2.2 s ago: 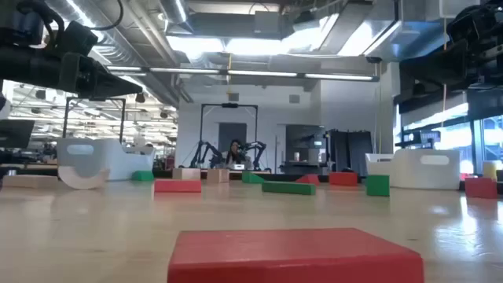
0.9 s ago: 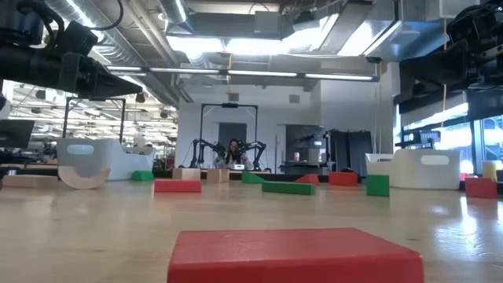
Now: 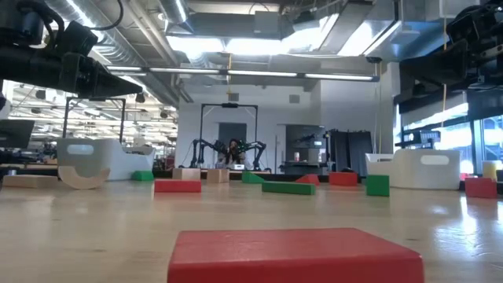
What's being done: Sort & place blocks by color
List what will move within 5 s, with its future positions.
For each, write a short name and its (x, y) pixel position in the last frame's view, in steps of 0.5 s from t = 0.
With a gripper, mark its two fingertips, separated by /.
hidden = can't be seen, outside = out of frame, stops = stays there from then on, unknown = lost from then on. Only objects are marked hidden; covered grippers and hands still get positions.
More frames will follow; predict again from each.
robot's left gripper: (141, 91)/(141, 91) (142, 73)/(142, 73) (131, 46)/(131, 46) (107, 65)/(107, 65) (108, 67)/(109, 63) (116, 59)/(119, 54) (110, 64)/(117, 55) (101, 89)/(112, 70) (90, 138)/(82, 126) (99, 151)/(86, 145) (96, 168)/(83, 169)

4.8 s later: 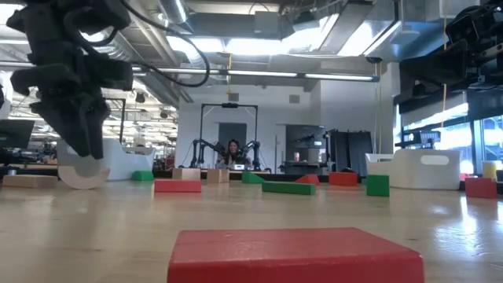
wooden arch block: (83, 178) (85, 178) (83, 178) (111, 138) (139, 98) (128, 99) (107, 122) hidden hidden hidden hidden
robot's left gripper: (98, 159)/(85, 157) (91, 184)/(79, 190) (82, 194)/(75, 198) (88, 186)/(87, 187) (148, 111)/(155, 107) (131, 107)/(140, 106) (108, 134)/(118, 134) (101, 139)/(116, 140) (136, 119)/(147, 115) (148, 79)/(154, 67) (148, 76)/(151, 65)
robot's right gripper: (400, 65)/(399, 66) (400, 65)/(399, 66) (400, 65)/(399, 65) (396, 66)/(396, 66) (387, 63)/(387, 63) (386, 50)/(386, 51) (368, 41)/(368, 41) (363, 46)/(363, 47) (360, 34)/(360, 34) (361, 35)/(361, 36) (362, 24)/(362, 25)

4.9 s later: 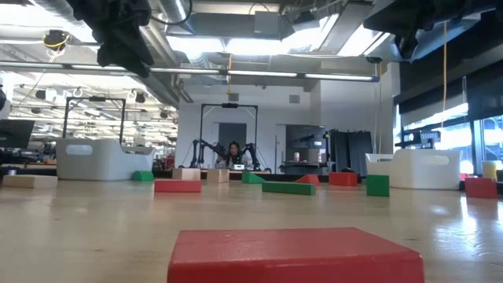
robot's left gripper: (148, 76)/(152, 65) (148, 75)/(151, 65) (148, 75)/(151, 65) (148, 75)/(151, 65) (149, 75)/(151, 66) (148, 76)/(150, 66) (148, 76)/(150, 66) (148, 75)/(150, 66) (148, 76)/(150, 66) (153, 67)/(152, 55) (153, 67)/(152, 54)
robot's right gripper: (362, 25)/(362, 25) (362, 30)/(362, 30) (360, 39)/(359, 49) (382, 23)/(379, 31) (365, 28)/(364, 34) (353, 50)/(353, 56) (364, 75)/(363, 81) (363, 86)/(362, 90) (368, 110)/(370, 117) (384, 152)/(383, 155) (371, 162)/(371, 164)

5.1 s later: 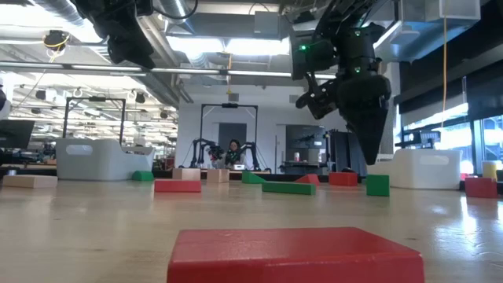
robot's right gripper: (370, 163)/(370, 164) (370, 163)/(370, 165) (366, 163)/(366, 165) (384, 176)/(384, 176) (372, 180)/(373, 181) (375, 178)/(375, 181) (363, 165)/(362, 170) (364, 167)/(363, 170) (365, 172)/(364, 173) (369, 175)/(369, 178) (372, 172)/(371, 175)

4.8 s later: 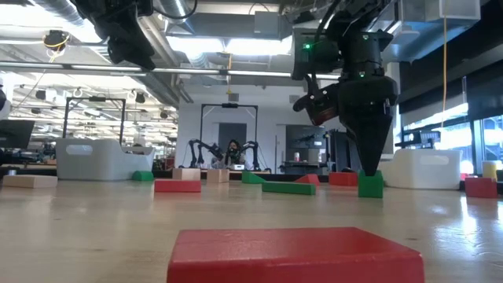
robot's right gripper: (370, 175)/(369, 178) (364, 164)/(363, 168) (364, 167)/(364, 168) (364, 167)/(365, 168) (366, 176)/(367, 176) (363, 176)/(364, 176) (358, 181)/(359, 181) (358, 183)/(358, 183) (355, 157)/(353, 160) (372, 159)/(366, 160) (380, 184)/(371, 183)

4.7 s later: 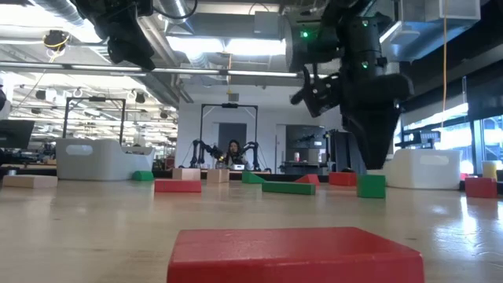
green block: (371, 186) (366, 180) (362, 173) (358, 162) (359, 132) (372, 130) (393, 147) hidden hidden hidden hidden
robot's left gripper: (154, 68)/(153, 56) (154, 68)/(153, 56) (154, 68)/(153, 56) (151, 68)/(148, 56) (151, 66)/(146, 54) (154, 65)/(150, 54) (168, 62)/(168, 55) (168, 65)/(169, 59) (167, 66)/(168, 60) (156, 76)/(158, 70) (155, 76)/(157, 70)
robot's right gripper: (378, 170)/(371, 170) (378, 192)/(369, 191) (372, 197)/(369, 194) (364, 171)/(362, 170) (355, 133)/(359, 133) (370, 131)/(378, 129) (399, 150)/(407, 147) (399, 170)/(408, 168) (398, 174)/(413, 170) (369, 143)/(380, 143) (330, 92)/(336, 102)

